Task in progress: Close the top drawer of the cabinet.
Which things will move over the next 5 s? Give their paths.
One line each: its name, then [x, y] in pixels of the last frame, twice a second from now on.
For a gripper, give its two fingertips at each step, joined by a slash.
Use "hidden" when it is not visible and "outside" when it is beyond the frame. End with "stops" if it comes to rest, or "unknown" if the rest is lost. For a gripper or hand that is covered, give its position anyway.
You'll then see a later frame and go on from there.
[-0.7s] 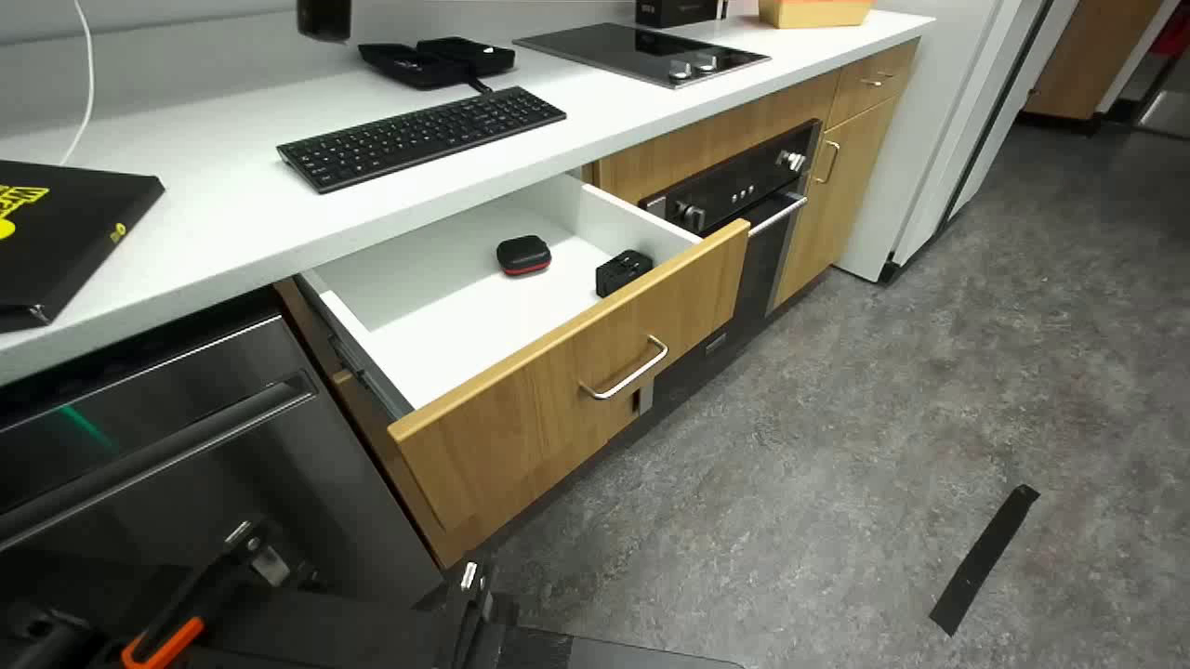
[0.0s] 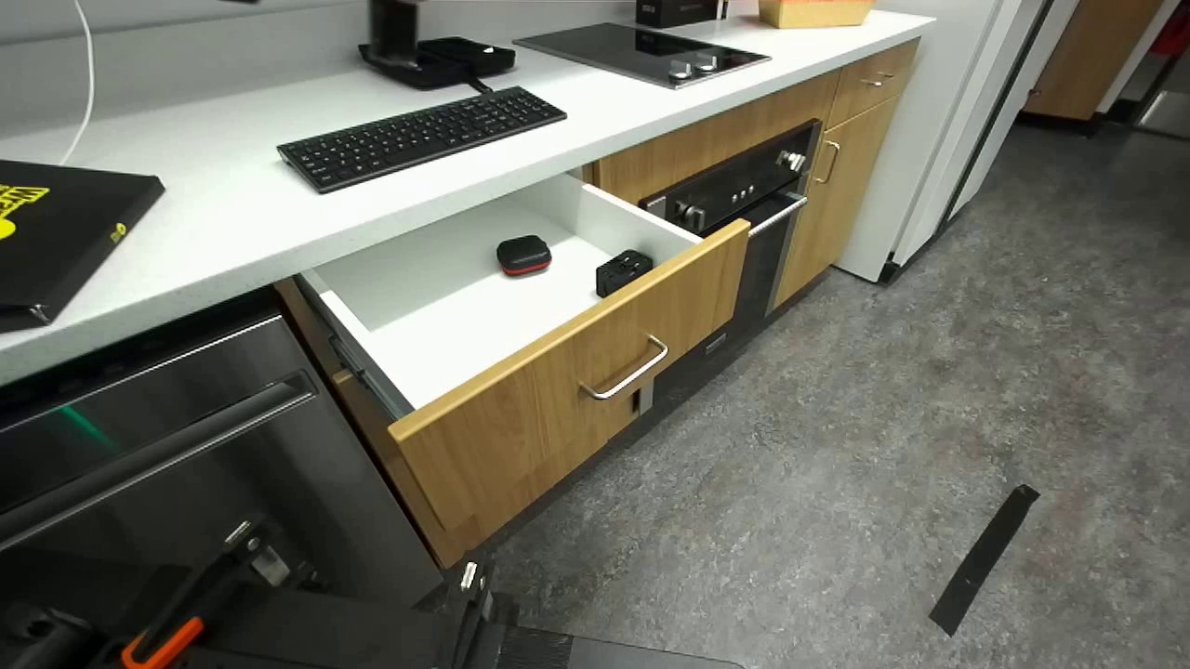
wooden drawer with metal handle: [535, 334] [535, 334] [535, 334] [535, 334] [535, 334] [535, 334] [516, 319] [486, 297] [456, 274] [446, 265] [431, 249]
black robot gripper: [236, 0]/[394, 61] [397, 101]/[530, 157] [558, 203]/[667, 252] [658, 272]/[751, 321] [721, 321]/[799, 374] [724, 350]/[781, 400] [682, 339]/[732, 382] [629, 311]/[677, 348] [576, 284]/[623, 313] [561, 279]/[606, 306] [536, 273]/[578, 300]

